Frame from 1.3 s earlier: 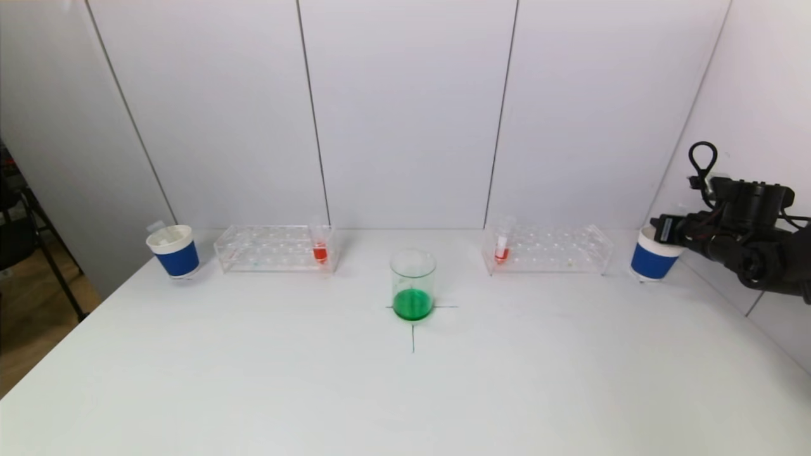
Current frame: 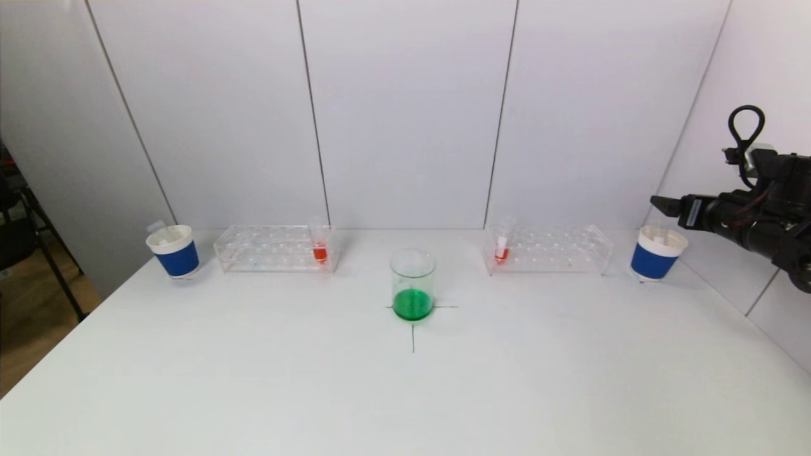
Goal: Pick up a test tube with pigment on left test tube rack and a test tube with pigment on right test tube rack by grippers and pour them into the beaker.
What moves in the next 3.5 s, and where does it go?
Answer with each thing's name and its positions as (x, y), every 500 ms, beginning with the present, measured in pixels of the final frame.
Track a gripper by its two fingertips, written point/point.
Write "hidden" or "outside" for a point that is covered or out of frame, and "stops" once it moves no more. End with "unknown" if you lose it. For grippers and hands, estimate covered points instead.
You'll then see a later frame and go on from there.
robot's right gripper: (663, 192)/(725, 199) (715, 221)/(797, 228) (788, 306)/outside outside outside outside outside outside

